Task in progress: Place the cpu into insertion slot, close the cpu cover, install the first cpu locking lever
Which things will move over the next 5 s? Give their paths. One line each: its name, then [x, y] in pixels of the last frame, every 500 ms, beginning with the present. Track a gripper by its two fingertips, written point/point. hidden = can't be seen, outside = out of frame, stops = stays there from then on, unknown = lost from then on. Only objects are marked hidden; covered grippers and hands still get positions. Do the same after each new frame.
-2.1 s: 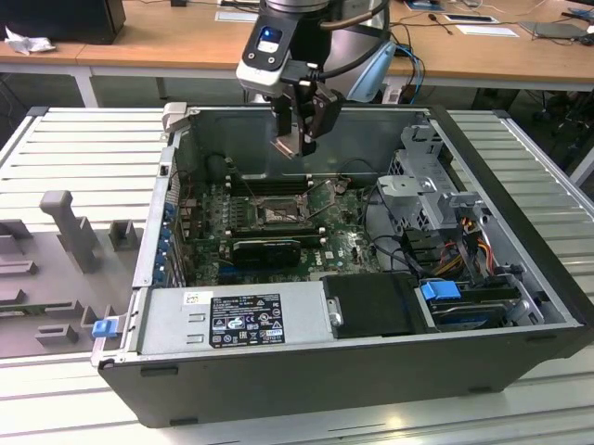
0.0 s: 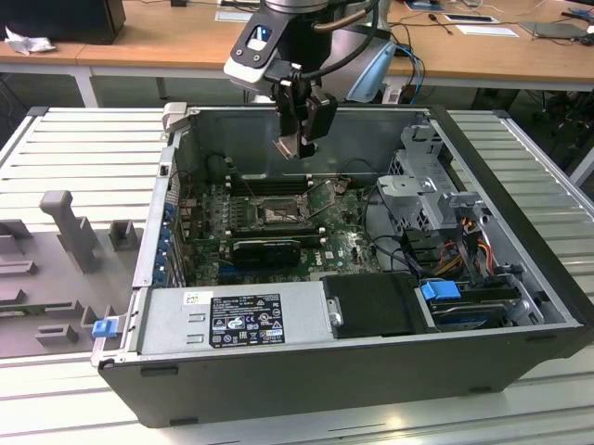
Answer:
silver square CPU: [296, 145] [297, 145] [297, 146] [297, 147] [297, 147] [298, 148] [298, 149] [297, 151] [296, 156] [294, 162] [293, 167]
gripper: [304, 155]/[290, 137] [304, 155]/[291, 137] [303, 156]/[291, 138] [303, 157]/[292, 138] [303, 157]/[293, 138] [302, 158]/[294, 139] [302, 158]/[295, 139] [300, 161]/[294, 142] [300, 163]/[293, 143] [298, 171]/[293, 152] [296, 178]/[291, 159]

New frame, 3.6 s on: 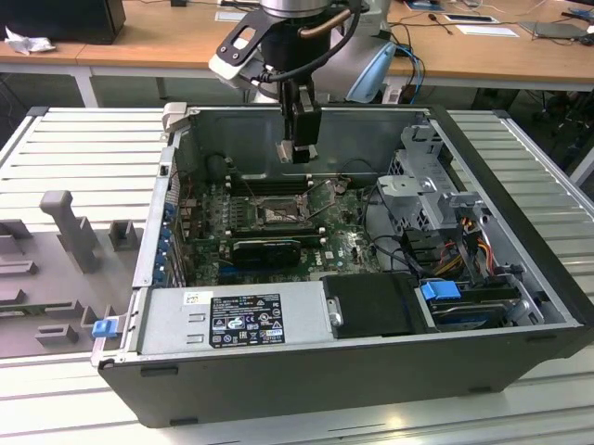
silver square CPU: [297, 151] [296, 157] [294, 163] [293, 169] [291, 174] [291, 179] [290, 184] [290, 187] [288, 190] [286, 194] [284, 198]
gripper: [300, 161]/[294, 142] [299, 163]/[293, 144] [297, 173]/[292, 154] [295, 179]/[290, 160] [293, 185]/[290, 166] [293, 191]/[290, 171] [293, 193]/[289, 174] [291, 196]/[288, 177] [289, 200]/[285, 181] [287, 203]/[283, 184] [284, 206]/[281, 188]

